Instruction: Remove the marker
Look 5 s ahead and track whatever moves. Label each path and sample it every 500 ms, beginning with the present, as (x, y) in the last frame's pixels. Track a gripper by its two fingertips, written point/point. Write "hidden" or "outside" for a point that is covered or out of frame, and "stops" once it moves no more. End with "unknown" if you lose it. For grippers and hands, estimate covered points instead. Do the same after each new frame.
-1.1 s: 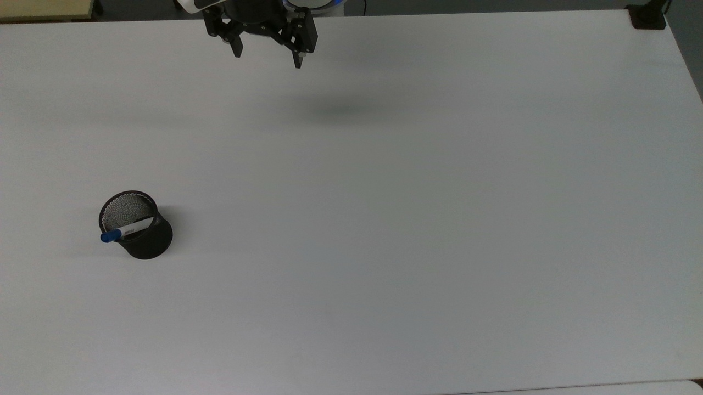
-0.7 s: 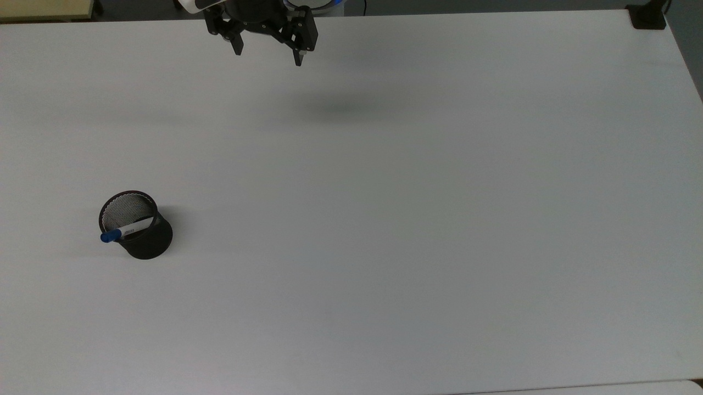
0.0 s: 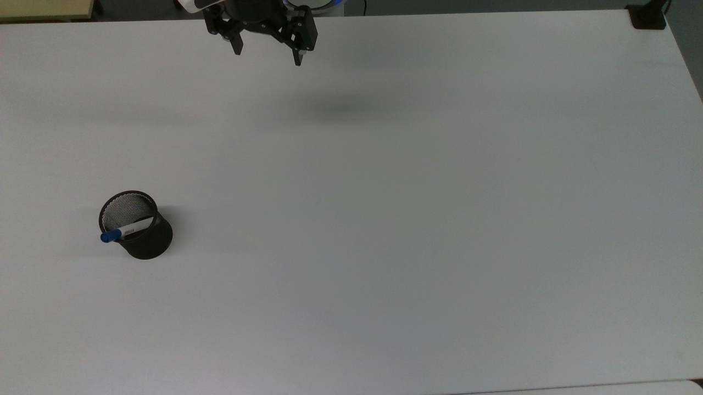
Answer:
white marker with blue cap: (131, 228) (131, 228) (131, 228) (131, 228) (131, 228) (131, 228) (131, 228) (130, 228) (123, 226) (109, 219) (94, 204)
gripper: (242, 51)/(297, 60) (227, 50)/(282, 61) (164, 101)/(216, 117) (107, 186)/(152, 208) (82, 226)/(121, 248) (75, 226)/(117, 246) (84, 228)/(122, 245) (94, 236)/(115, 245) (94, 236)/(105, 241) (80, 229)/(90, 234) (38, 192)/(50, 197)

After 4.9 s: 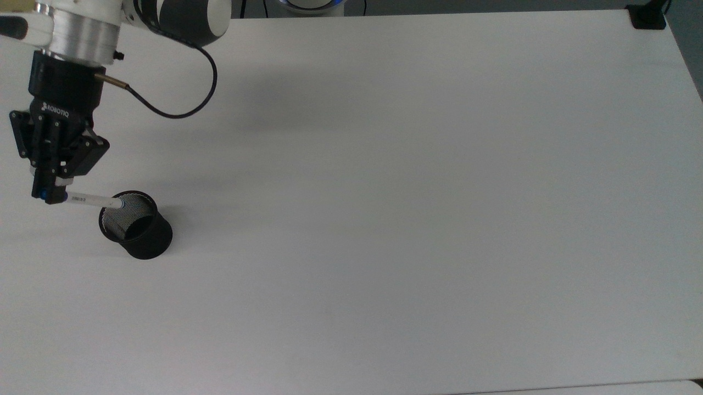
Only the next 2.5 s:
white marker with blue cap: (81, 199) (157, 228) (251, 264) (300, 286) (333, 303) (354, 314)
gripper: (41, 199)/(52, 204) (142, 193)/(154, 197) (225, 171)/(236, 173) (226, 166)/(239, 168) (217, 155)/(258, 161) (213, 98)/(268, 104)

